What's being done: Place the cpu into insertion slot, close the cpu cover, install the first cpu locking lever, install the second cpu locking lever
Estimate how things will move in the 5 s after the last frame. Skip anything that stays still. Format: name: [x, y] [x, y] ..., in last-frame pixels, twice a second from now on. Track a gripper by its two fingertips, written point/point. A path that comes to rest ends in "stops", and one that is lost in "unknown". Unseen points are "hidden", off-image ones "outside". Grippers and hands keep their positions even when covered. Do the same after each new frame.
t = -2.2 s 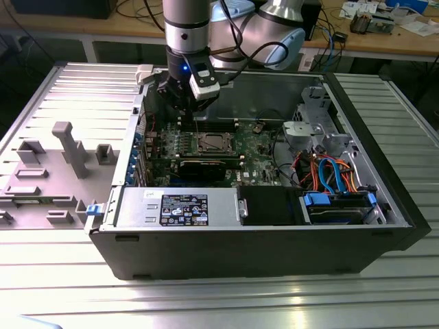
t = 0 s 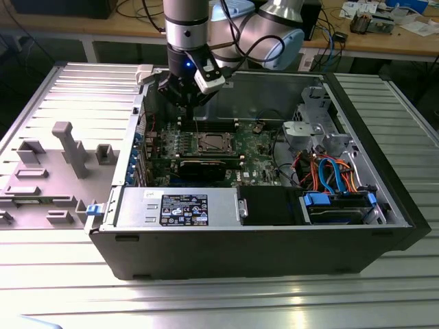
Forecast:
metal CPU locking lever: [196, 125] [196, 125] [196, 125] [196, 125] [198, 125] [206, 126] [211, 126] stops
gripper: [190, 119]/[190, 119] [190, 117]/[190, 117] [190, 116]/[190, 116] [192, 116]/[191, 116] [194, 116]/[194, 116] [198, 116]/[197, 116] [199, 117]/[198, 117] [200, 117]/[199, 117] [201, 117]/[200, 117] [202, 118]/[201, 118] [205, 120]/[204, 120]

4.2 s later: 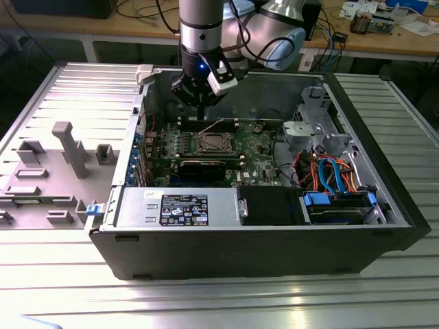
gripper: [201, 118]/[201, 118] [202, 119]/[202, 119] [206, 120]/[206, 120] [210, 122]/[209, 122] [211, 122]/[211, 122] [212, 123]/[212, 123] [214, 123]/[213, 123] [215, 125]/[215, 125] [218, 126]/[218, 126] stops

